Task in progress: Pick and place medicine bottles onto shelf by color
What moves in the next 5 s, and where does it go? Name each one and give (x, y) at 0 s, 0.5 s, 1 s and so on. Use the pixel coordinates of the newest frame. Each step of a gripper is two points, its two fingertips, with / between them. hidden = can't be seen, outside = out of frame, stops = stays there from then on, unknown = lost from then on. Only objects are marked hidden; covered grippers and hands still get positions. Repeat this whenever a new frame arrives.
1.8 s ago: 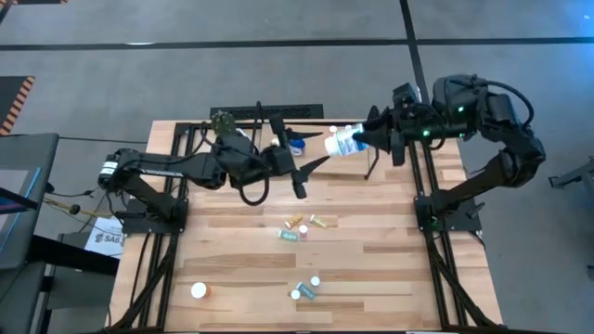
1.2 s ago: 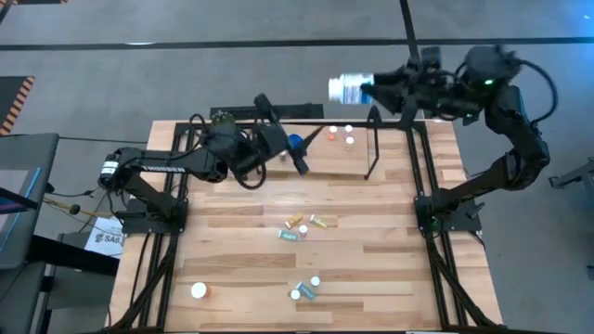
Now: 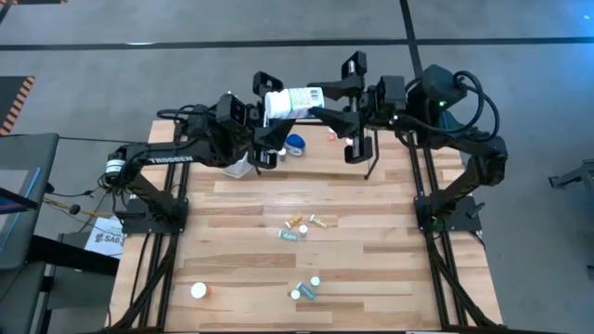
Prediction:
large white bottle with blue label: (295, 103) (298, 102) (298, 102) (291, 105) (291, 108) (292, 108) (303, 110) (324, 133) (327, 150) (328, 154) (330, 155)
robot's left gripper: (295, 93)/(294, 119) (292, 116)/(284, 144) (299, 97)/(300, 132) (294, 90)/(296, 127) (291, 85)/(295, 121) (293, 102)/(294, 118) (299, 103)/(300, 117) (328, 130)/(329, 139) (324, 145)/(326, 152) (326, 153)/(327, 161) (333, 152)/(333, 161)
robot's right gripper: (311, 107)/(310, 87) (314, 104)/(313, 84) (315, 108)/(313, 89) (306, 104)/(306, 86) (306, 112)/(305, 94) (306, 112)/(305, 93) (322, 127)/(321, 103) (359, 133)/(361, 115) (334, 149)/(339, 131) (331, 160)/(332, 142) (330, 162)/(330, 144)

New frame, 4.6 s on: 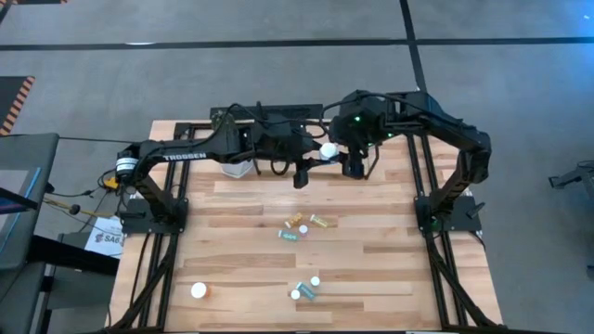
large white bottle with blue label: (329, 154) (330, 155) (333, 153) (354, 131) (349, 120) (329, 119) (316, 124) (311, 129) (307, 131) stops
robot's left gripper: (328, 151)/(329, 160) (333, 152)/(333, 162) (331, 145)/(333, 159) (312, 140)/(319, 156) (274, 138)/(282, 154) (245, 134)/(257, 149) stops
robot's right gripper: (330, 161)/(331, 143) (330, 161)/(330, 146) (333, 158)/(333, 146) (353, 138)/(355, 127) (356, 121)/(361, 111) (323, 123)/(330, 116) (311, 123)/(318, 119) (304, 131)/(311, 127) stops

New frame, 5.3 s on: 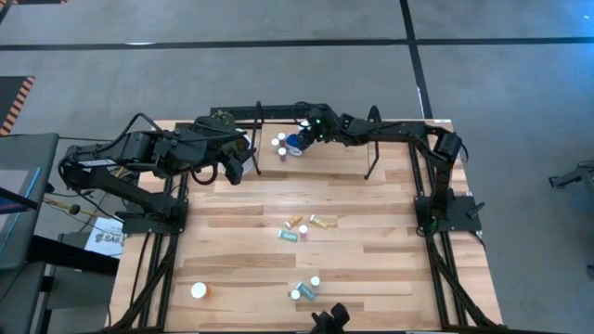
robot's left gripper: (243, 134)/(256, 149) (244, 135)/(256, 149) (244, 135)/(256, 150) (245, 138)/(258, 151) (251, 173)/(262, 187) (243, 207)/(250, 226) (237, 216)/(242, 236) stops
robot's right gripper: (299, 132)/(308, 128) (296, 129)/(307, 121) (302, 130)/(313, 121) (324, 166)/(332, 154) (319, 214)/(325, 201) (313, 226)/(321, 214) (317, 229)/(325, 217) (317, 233)/(325, 221) (314, 240)/(322, 228) (311, 245)/(320, 234) (312, 243)/(318, 235)

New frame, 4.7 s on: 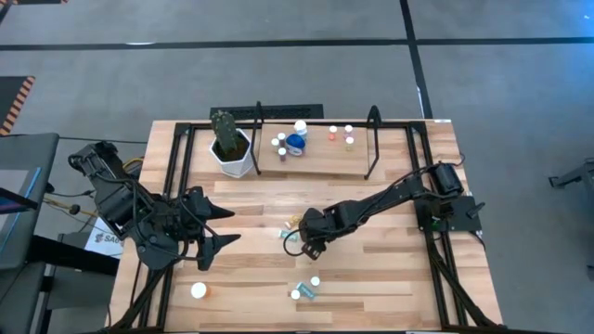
small yellow-green bottle: hidden hidden hidden (303, 202) (290, 195) (284, 175) (287, 165) stops
robot's left gripper: (235, 215)/(241, 235) (235, 217)/(240, 237) (235, 215)/(240, 236) (250, 208)/(255, 232) (277, 207)/(276, 231) (278, 173)/(286, 194) (280, 158)/(291, 178) (281, 146)/(293, 166) (289, 146)/(296, 162) (293, 156)/(295, 160) (292, 160)/(294, 165)
robot's right gripper: (311, 243)/(320, 232) (312, 242)/(318, 234) (317, 239)/(320, 234) (303, 216)/(307, 210) (289, 206)/(291, 200) (279, 181)/(281, 173) (284, 172)/(286, 164) (285, 169)/(287, 160) (285, 169)/(287, 159) (285, 169)/(287, 160) (304, 183)/(306, 169)

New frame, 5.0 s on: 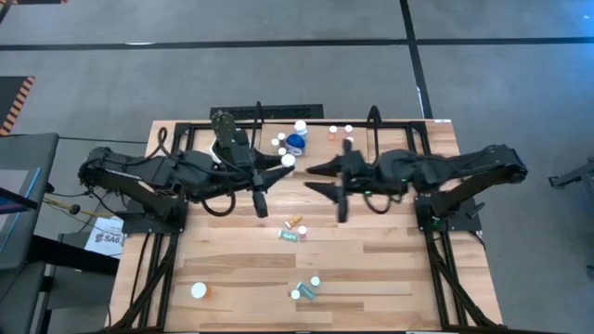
small yellow-green bottle: (289, 165) (310, 195) (317, 193) hidden hidden hidden hidden hidden hidden hidden hidden
robot's left gripper: (292, 160)/(294, 165) (311, 192)/(312, 196) (319, 190)/(320, 194) (317, 197)/(318, 201) (318, 195)/(319, 199) (318, 194)/(319, 199) (319, 185)/(323, 201) (310, 159)/(317, 173) (277, 125)/(288, 136) (249, 102)/(263, 111) (249, 102)/(261, 112)
robot's right gripper: (304, 183)/(306, 169) (322, 178)/(325, 171) (326, 193)/(334, 191) (311, 198)/(320, 195) (309, 197)/(317, 195) (311, 196)/(316, 195) (319, 183)/(324, 182) (337, 156)/(343, 153) (336, 148)/(341, 144) stops

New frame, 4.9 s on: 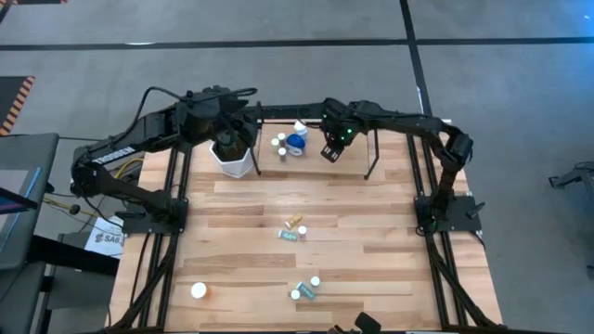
robot's right gripper: (332, 149)/(337, 144) (333, 149)/(337, 143) (333, 148)/(335, 141) (334, 150)/(336, 143) (334, 149)/(335, 142) (334, 147)/(334, 140) (340, 153)/(341, 146) (348, 160)/(350, 153) stops

